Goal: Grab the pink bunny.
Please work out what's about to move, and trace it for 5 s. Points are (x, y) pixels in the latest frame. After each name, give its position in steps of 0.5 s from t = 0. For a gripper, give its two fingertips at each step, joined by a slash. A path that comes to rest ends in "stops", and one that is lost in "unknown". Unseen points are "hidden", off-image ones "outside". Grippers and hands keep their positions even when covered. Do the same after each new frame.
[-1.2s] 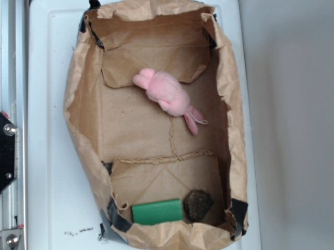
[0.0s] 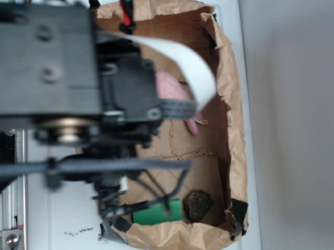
pink plush bunny: (169, 96) hidden hidden hidden hidden hidden (160, 103) (163, 100) (164, 98) (147, 94) (131, 90)
robot's right gripper: (103, 103)/(115, 173) (153, 87)/(167, 146) (165, 86)/(178, 139) (166, 86)/(179, 139) (179, 73)/(180, 123) (176, 69)/(166, 117) (187, 74)/(174, 119) (198, 74)/(185, 116) (197, 81)/(188, 108) (208, 70)/(202, 95) (189, 67)/(187, 96)

